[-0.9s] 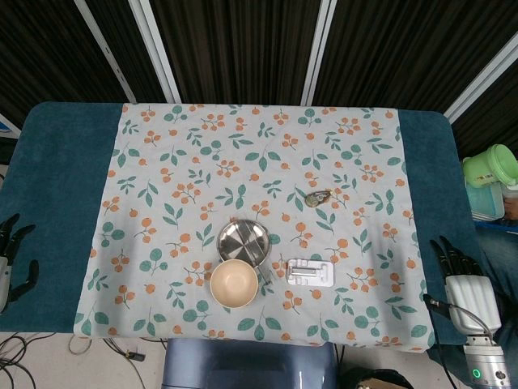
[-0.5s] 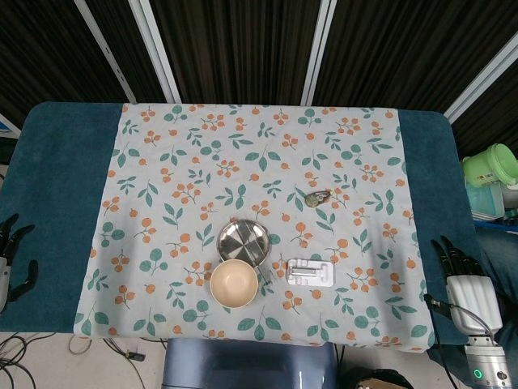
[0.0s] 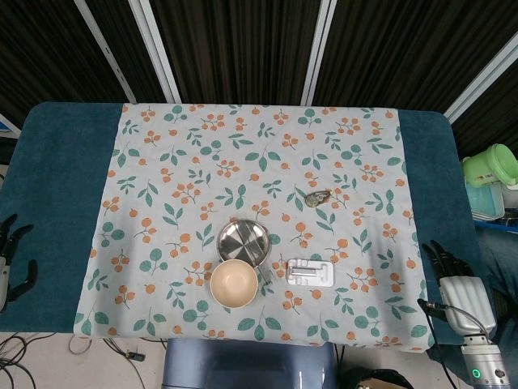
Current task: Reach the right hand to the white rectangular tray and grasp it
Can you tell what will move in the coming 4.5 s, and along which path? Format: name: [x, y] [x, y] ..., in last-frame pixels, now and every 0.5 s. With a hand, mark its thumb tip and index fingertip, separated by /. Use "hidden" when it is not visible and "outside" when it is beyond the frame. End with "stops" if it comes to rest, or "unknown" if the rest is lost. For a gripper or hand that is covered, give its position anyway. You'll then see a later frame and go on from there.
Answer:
white rectangular tray: [310, 273] [310, 273] [310, 273] [310, 273] [310, 273] [310, 273] [310, 273] [312, 271] [314, 262] [316, 242]
right robot hand: [422, 302]/[423, 245] [392, 306]/[383, 249] [353, 299]/[341, 245] [329, 297]/[319, 244] [317, 295]/[307, 244] [304, 293]/[296, 251] [306, 292]/[298, 254] [307, 287]/[301, 254] [307, 276]/[304, 244] [309, 255]/[309, 224]

